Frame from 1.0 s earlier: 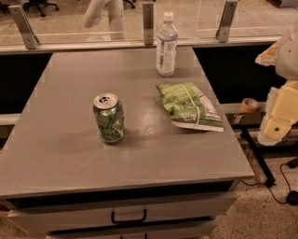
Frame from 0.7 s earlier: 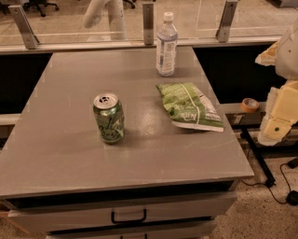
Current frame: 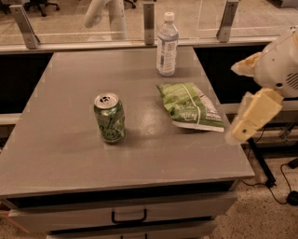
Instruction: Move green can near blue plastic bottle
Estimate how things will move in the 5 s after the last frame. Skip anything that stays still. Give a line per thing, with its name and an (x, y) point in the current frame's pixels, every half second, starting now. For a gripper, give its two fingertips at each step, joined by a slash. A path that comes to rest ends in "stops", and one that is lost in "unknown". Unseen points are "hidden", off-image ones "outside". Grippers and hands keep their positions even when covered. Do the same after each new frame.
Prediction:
green soda can: (109, 118) (109, 118) (109, 118) (109, 118) (109, 118) (109, 118) (109, 118) (113, 101) (118, 84) (125, 69) (130, 64)
robot gripper: (229, 141)/(232, 68) (164, 140)/(176, 71) (125, 136)/(142, 65) (117, 143)/(139, 73) (96, 162)/(130, 95) (90, 153)/(129, 95) (89, 137)/(125, 93) (96, 115)/(124, 83) (102, 92)/(124, 73) (110, 76)/(133, 60) (116, 70)/(137, 56)

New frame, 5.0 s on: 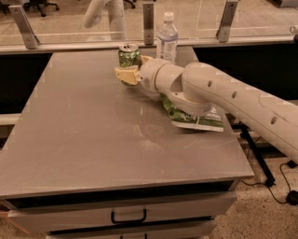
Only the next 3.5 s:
robot gripper: (116, 70)/(137, 56) (117, 70)/(138, 57) (118, 70)/(139, 57) (118, 73)/(144, 56) (115, 80)/(156, 52) (117, 81)/(151, 57) (126, 84)/(158, 63) (136, 85)/(165, 67)

